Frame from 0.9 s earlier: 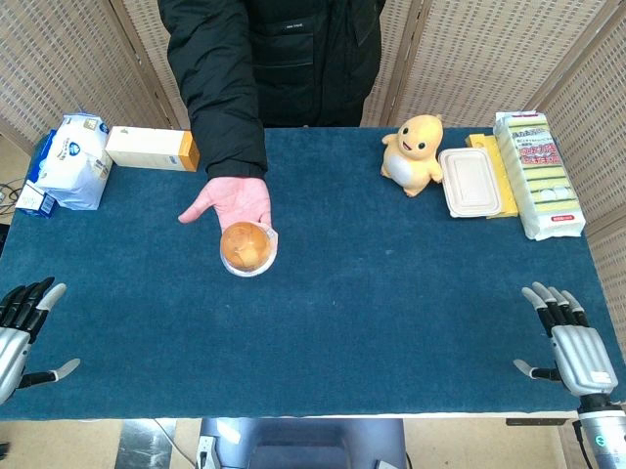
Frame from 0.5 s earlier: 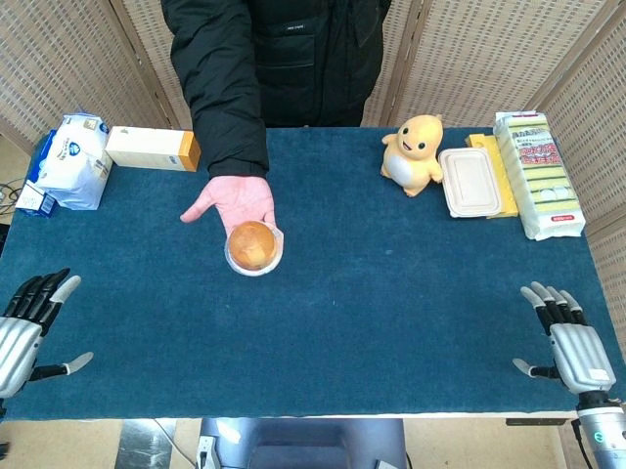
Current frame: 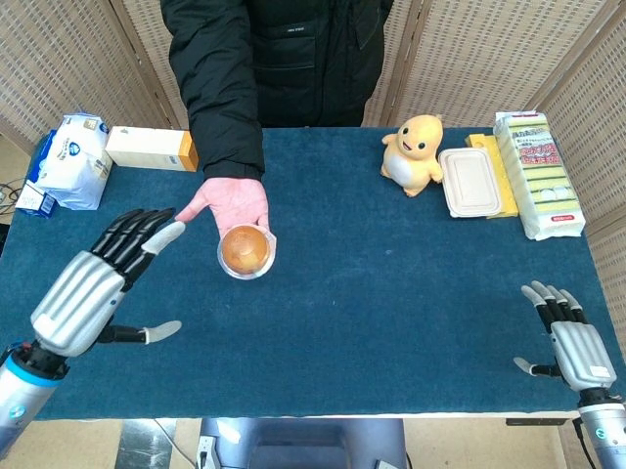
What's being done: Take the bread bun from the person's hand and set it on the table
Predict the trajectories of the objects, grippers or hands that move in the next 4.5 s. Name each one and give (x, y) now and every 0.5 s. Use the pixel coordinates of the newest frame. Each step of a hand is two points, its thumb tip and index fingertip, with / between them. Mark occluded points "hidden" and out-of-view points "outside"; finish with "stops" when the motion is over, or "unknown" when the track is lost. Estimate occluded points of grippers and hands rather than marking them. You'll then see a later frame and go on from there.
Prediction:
bread bun in clear plastic cup: (246, 251) (245, 247) (241, 238) (236, 231) (235, 229) (230, 232) (204, 254) (160, 273) (181, 260) (197, 259)
left robot hand: (181, 323)/(184, 225) (238, 278)/(257, 183) (247, 269)/(262, 178) (251, 258)/(259, 199) (253, 256)/(256, 200) (251, 260)/(250, 203) (224, 283)/(225, 228) (176, 298)/(177, 250) (193, 282)/(196, 230) (177, 285)/(177, 217)
person's hand: (176, 220)/(235, 269) (174, 217)/(233, 266) (166, 210)/(229, 257) (161, 205)/(224, 251) (161, 202)/(225, 249) (162, 201)/(225, 248) (162, 200)/(226, 248) (163, 201)/(225, 247) (164, 201)/(226, 245) (168, 201)/(231, 244)

